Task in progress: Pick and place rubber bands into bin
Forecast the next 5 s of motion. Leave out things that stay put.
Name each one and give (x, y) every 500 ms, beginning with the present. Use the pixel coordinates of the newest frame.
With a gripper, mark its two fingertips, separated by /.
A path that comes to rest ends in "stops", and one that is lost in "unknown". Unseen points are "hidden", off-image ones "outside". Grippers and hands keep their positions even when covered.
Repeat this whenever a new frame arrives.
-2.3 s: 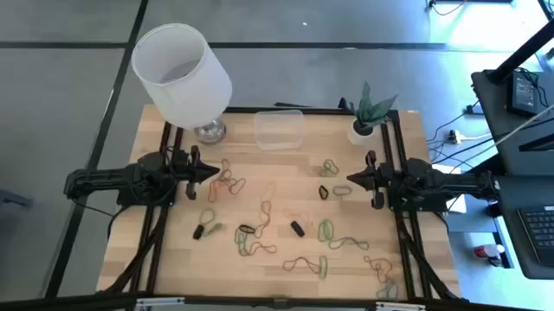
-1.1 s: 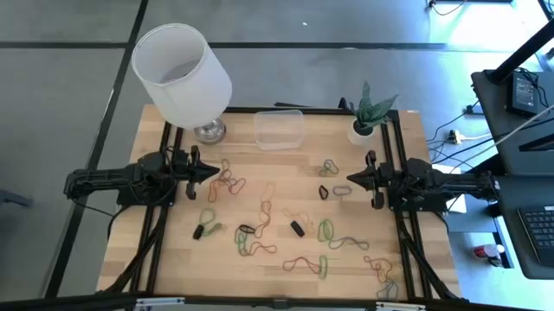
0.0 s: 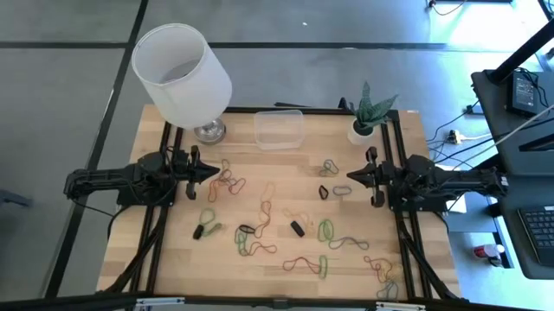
robot's right gripper: (347, 176)/(347, 175) (329, 158)/(329, 158) (331, 173)/(333, 172) (326, 188)/(332, 184) (324, 191)/(330, 188) (324, 190)/(330, 187) (327, 192)/(331, 189) (328, 192)/(332, 189) (328, 194)/(332, 190) (326, 197)/(329, 193) (320, 186)/(321, 186)

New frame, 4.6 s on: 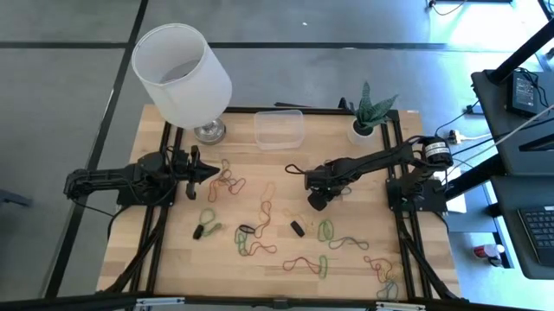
robot's right gripper: (327, 196)/(328, 194) (315, 179)/(315, 179) (290, 126)/(290, 126) (277, 129)/(277, 129) (280, 135)/(280, 134) (276, 133)/(280, 130) (277, 126)/(281, 123) (289, 161)/(289, 160) (308, 204)/(308, 204) (310, 209)/(310, 209) (315, 209)/(315, 208)

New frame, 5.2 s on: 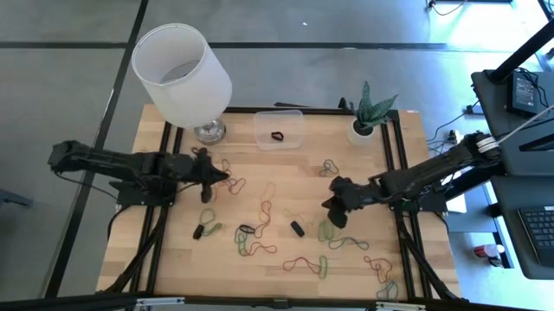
red rubber band: (220, 187) (220, 187) (220, 187) (220, 187) hidden hidden hidden hidden hidden (239, 185) (239, 185)
red rubber band: (235, 185) (235, 185) (235, 185) (235, 185) (235, 185) (235, 185) (239, 186) (245, 188) stops
robot's left gripper: (230, 176)/(230, 176) (227, 181)/(227, 181) (212, 180)/(215, 183) (215, 180)/(217, 185) (215, 185)/(215, 185) (213, 178)/(213, 178) (222, 177)/(222, 177) (231, 176)/(231, 176) (258, 161)/(258, 161) (274, 137)/(274, 137) (287, 121)/(287, 121)
robot's right gripper: (323, 206)/(323, 206) (337, 201)/(337, 201) (338, 203)/(338, 203) (338, 204)/(338, 204) (338, 204)/(338, 204) (338, 204)/(338, 204) (338, 204)/(338, 204) (338, 204)/(338, 204) (338, 204)/(338, 204) (338, 204)/(338, 203) (336, 196)/(336, 195)

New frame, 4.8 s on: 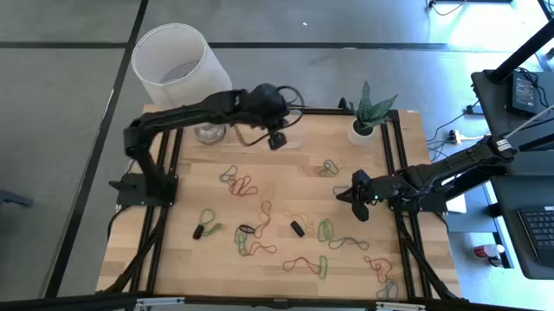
robot's left gripper: (287, 122)/(287, 122) (274, 124)/(274, 124) (271, 131)/(271, 132) (269, 130)/(271, 134) (274, 140)/(274, 141) (265, 172)/(265, 172) (238, 178)/(238, 178) (224, 180)/(224, 180) stops
robot's right gripper: (337, 198)/(337, 198) (336, 194)/(336, 194) (334, 189)/(334, 189) (334, 190)/(334, 190) (334, 190)/(335, 189) (334, 190)/(334, 189) (332, 179)/(332, 179) (346, 189)/(347, 188) (346, 188)/(352, 186) (350, 192)/(353, 191) (342, 178)/(342, 178)

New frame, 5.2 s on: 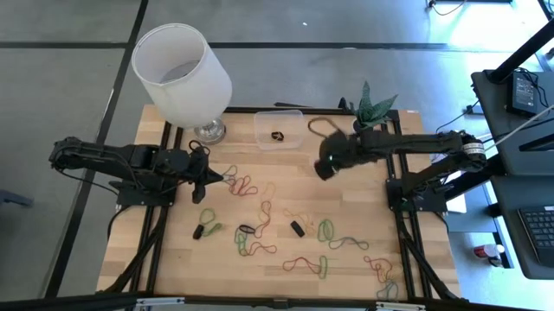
robot's left gripper: (223, 179)/(223, 179) (223, 179)/(223, 179) (223, 179)/(223, 179) (223, 179)/(223, 179) (224, 179)/(224, 179) (235, 185)/(235, 185) (244, 189)/(244, 189) (242, 183)/(243, 187) (240, 189)/(241, 193) (237, 192)/(236, 194) (235, 194)/(234, 195)
robot's right gripper: (331, 160)/(331, 160) (305, 122)/(305, 122) (291, 116)/(291, 116) (291, 123)/(292, 121) (290, 124)/(293, 120) (297, 122)/(298, 121) (327, 166)/(327, 166) (332, 195)/(332, 195) (334, 202)/(334, 201) stops

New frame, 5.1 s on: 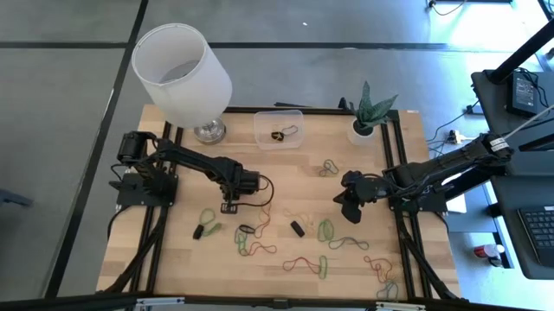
robot's left gripper: (235, 194)/(235, 195) (234, 194)/(234, 195) (235, 194)/(235, 194) (241, 187)/(241, 187) (255, 174)/(255, 174) (268, 133)/(268, 133) (275, 116)/(275, 116) (272, 131)/(272, 131) (268, 132)/(270, 136) (273, 140)/(274, 142) (276, 175)/(276, 175)
robot's right gripper: (334, 202)/(334, 201) (334, 202)/(334, 201) (334, 202)/(334, 201) (333, 201)/(333, 200) (332, 201)/(333, 200) (332, 197)/(332, 197) (331, 190)/(331, 190) (330, 185)/(331, 185) stops

